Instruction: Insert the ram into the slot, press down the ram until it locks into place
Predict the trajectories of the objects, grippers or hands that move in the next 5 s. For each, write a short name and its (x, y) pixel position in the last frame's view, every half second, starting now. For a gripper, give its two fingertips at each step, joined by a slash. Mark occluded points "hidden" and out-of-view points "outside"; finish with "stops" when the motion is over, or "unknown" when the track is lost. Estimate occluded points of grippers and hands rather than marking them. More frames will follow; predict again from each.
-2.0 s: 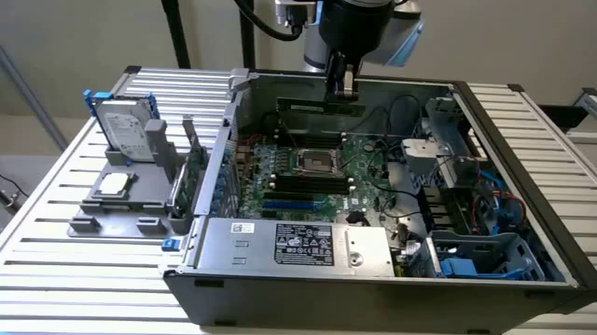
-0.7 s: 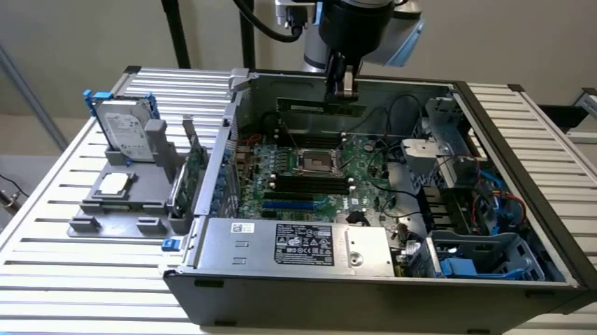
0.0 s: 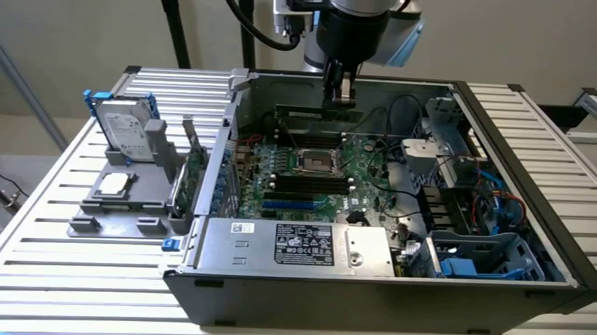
green RAM stick: (319, 114) (316, 116) (314, 119) (314, 124) (315, 128) (315, 133) (315, 137) (316, 140) (317, 144) (317, 147) (317, 151)
gripper: (331, 108)/(331, 110) (328, 110)/(328, 111) (327, 112)/(327, 114) (326, 117)/(326, 118) (325, 121)/(326, 123) (326, 126)/(326, 127) (326, 130)/(326, 131) (326, 134)/(326, 135) (326, 137)/(326, 138) (326, 141)/(326, 142) (325, 145)/(325, 146)

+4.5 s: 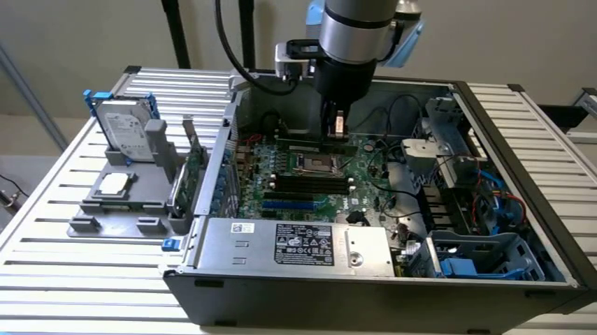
green RAM stick: (317, 147) (317, 151) (316, 155) (316, 159) (315, 163) (315, 166) (314, 170) (313, 173) (312, 176) stops
gripper: (326, 141)/(326, 142) (325, 145)/(325, 146) (324, 149)/(324, 150) (323, 153)/(323, 155) (323, 156)/(323, 157) (322, 157)/(322, 158) (321, 159)/(321, 161) (320, 162)/(321, 164) (320, 166)/(320, 167) stops

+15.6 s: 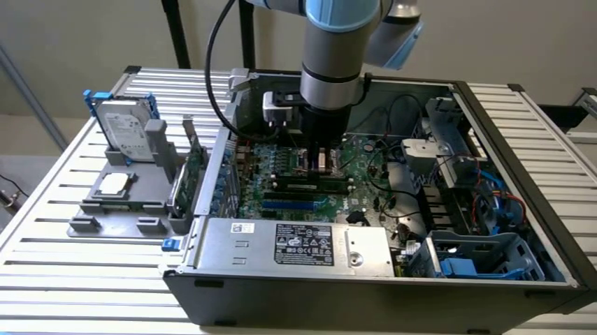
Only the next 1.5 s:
gripper: (312, 172)/(312, 172) (314, 164)/(314, 164) (317, 159)/(317, 159) (317, 159)/(317, 159)

